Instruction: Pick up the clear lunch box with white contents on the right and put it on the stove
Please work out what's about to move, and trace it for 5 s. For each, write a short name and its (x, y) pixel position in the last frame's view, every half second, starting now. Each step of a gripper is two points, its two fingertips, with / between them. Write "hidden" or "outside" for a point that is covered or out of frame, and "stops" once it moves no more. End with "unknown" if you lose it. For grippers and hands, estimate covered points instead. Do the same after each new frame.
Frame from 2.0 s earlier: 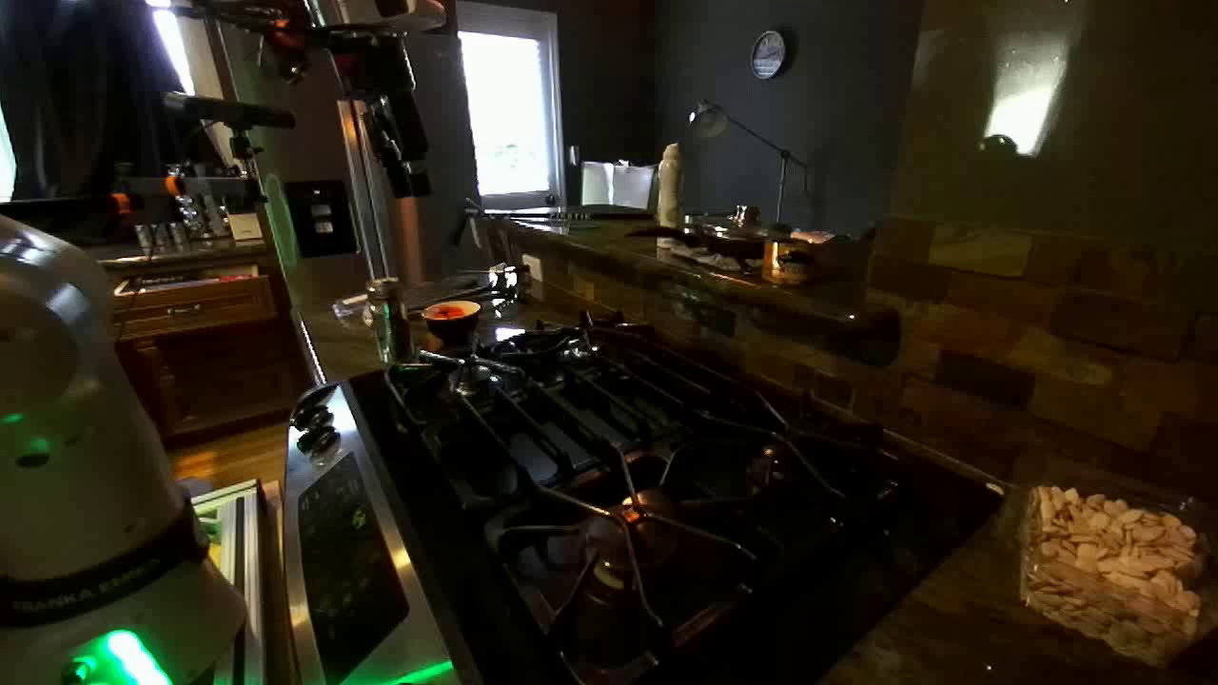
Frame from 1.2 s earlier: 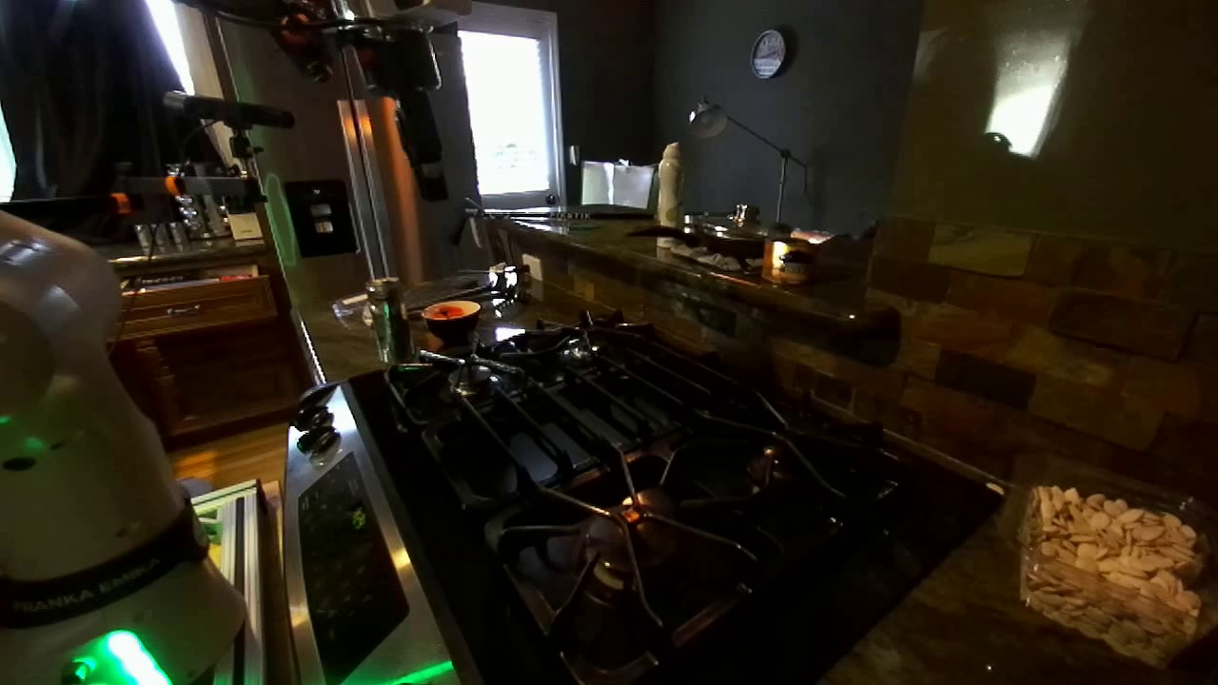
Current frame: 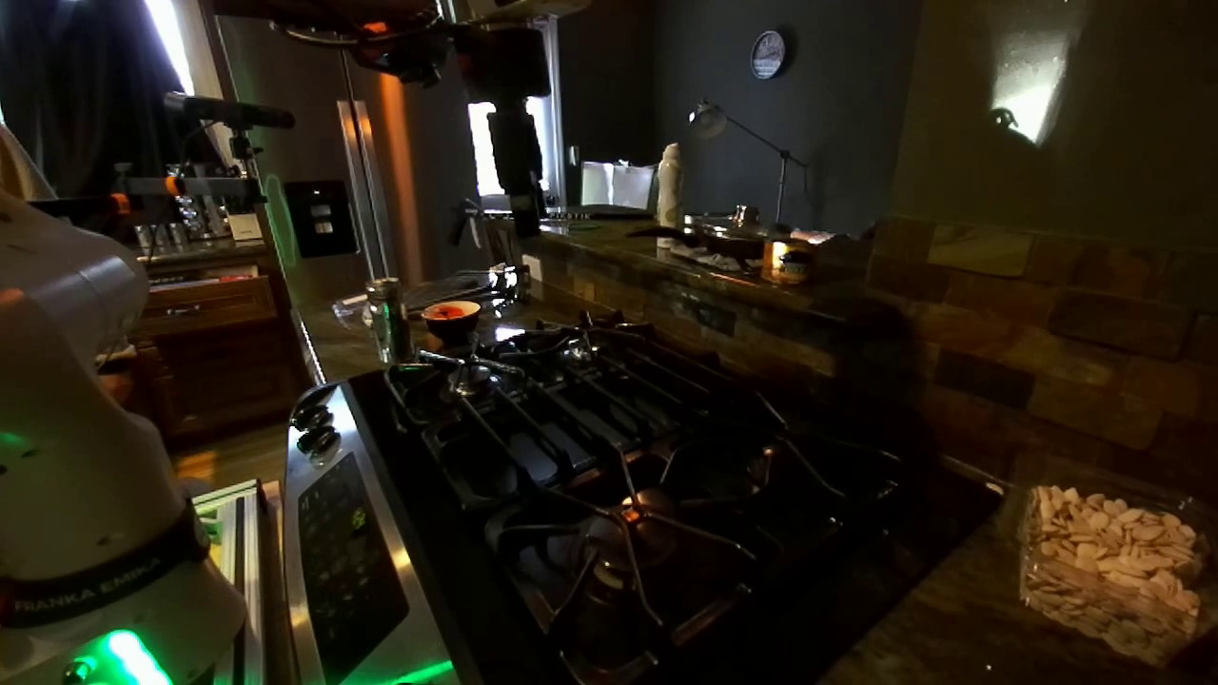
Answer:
gripper: (533, 236)/(539, 221) (617, 266)/(620, 241) (801, 385)/(786, 342) (851, 408)/(831, 362) (945, 494)/(944, 418) (1009, 550)/(1013, 468) (1031, 563)/(1035, 478) (1085, 592)/(1084, 524) (1094, 603)/(1092, 563) (1099, 597)/(1099, 593) (1139, 597)/(1138, 594)

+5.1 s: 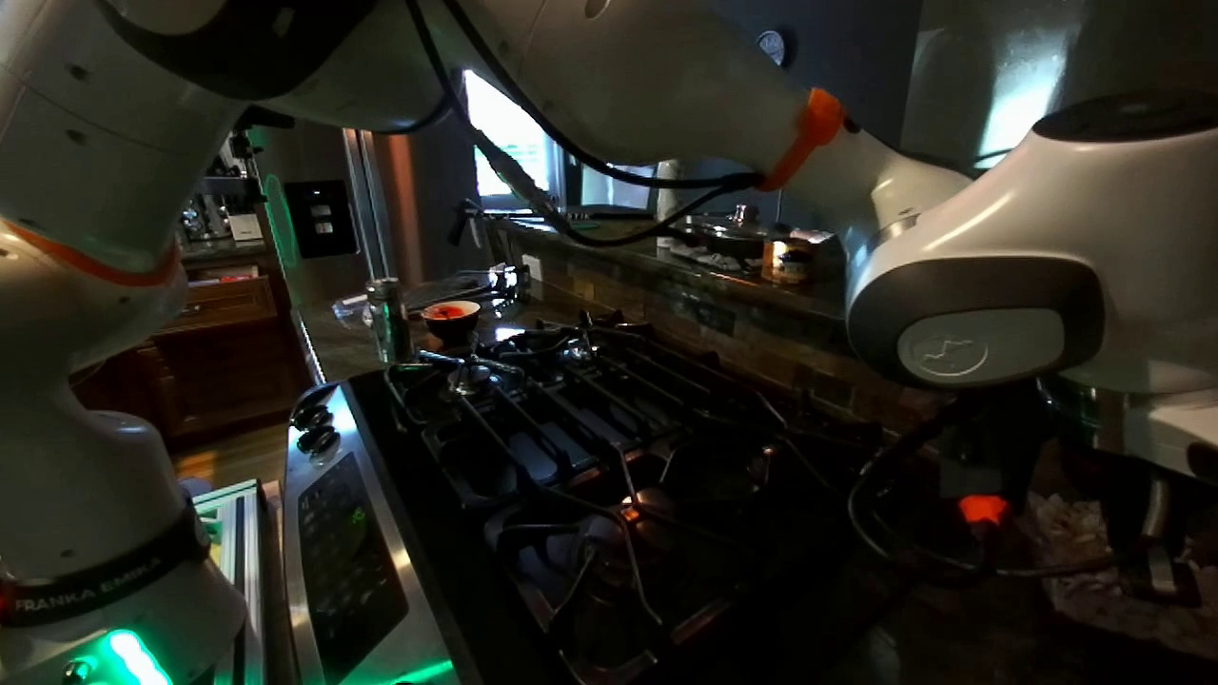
clear lunch box with white contents: (1134, 561) (1095, 561) (1054, 536) (980, 475) (882, 405) (776, 373) (680, 343) (644, 314) (607, 285) (592, 278) (569, 273)
gripper: (1140, 595)/(1139, 592) (1080, 609)/(1079, 605) (1076, 592)/(1076, 588) (1036, 516)/(1036, 512) (915, 428)/(914, 425) (776, 369)/(774, 366) (736, 359)/(734, 356) (719, 331)/(718, 329) (660, 285)/(658, 284) (641, 282)/(640, 281) (616, 279)/(615, 278)

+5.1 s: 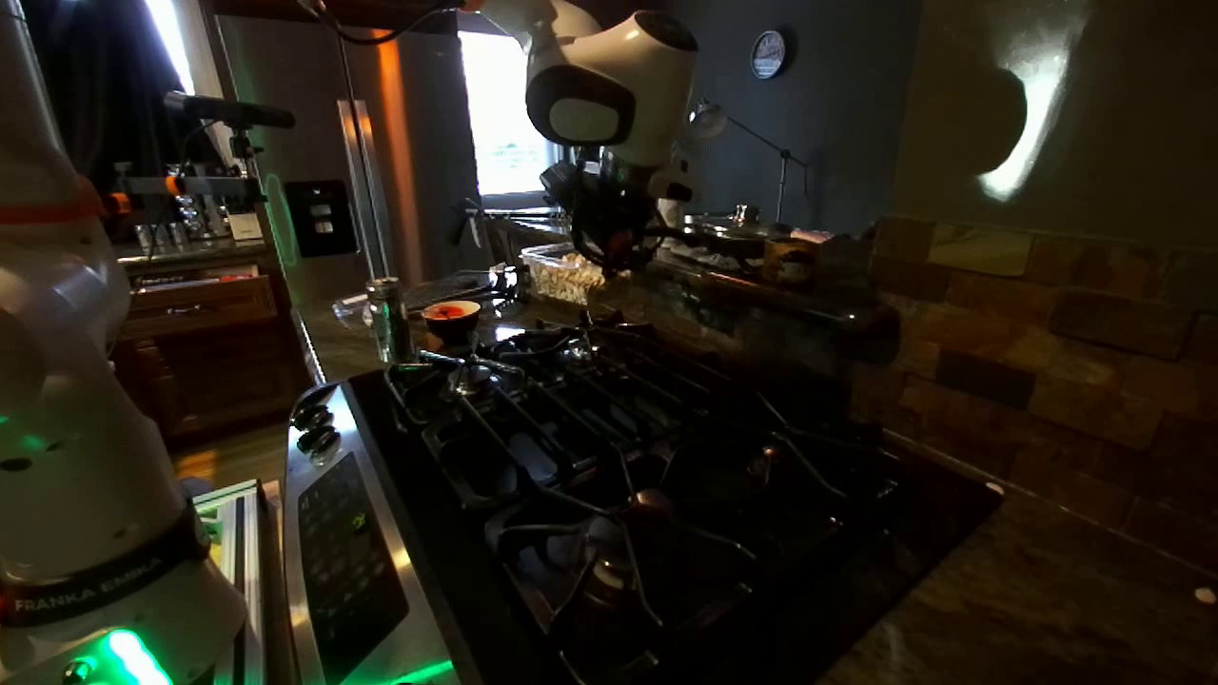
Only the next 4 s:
clear lunch box with white contents: (565, 272) (553, 274) (552, 274) (558, 278) (566, 285) (570, 296) (573, 307) stops
gripper: (610, 278)/(609, 276) (586, 283)/(585, 282) (586, 283)/(585, 282) (591, 286)/(590, 284) (597, 302)/(597, 300) (596, 305)/(596, 304) (597, 312)/(596, 311) (600, 320)/(594, 309) (613, 316)/(596, 283)

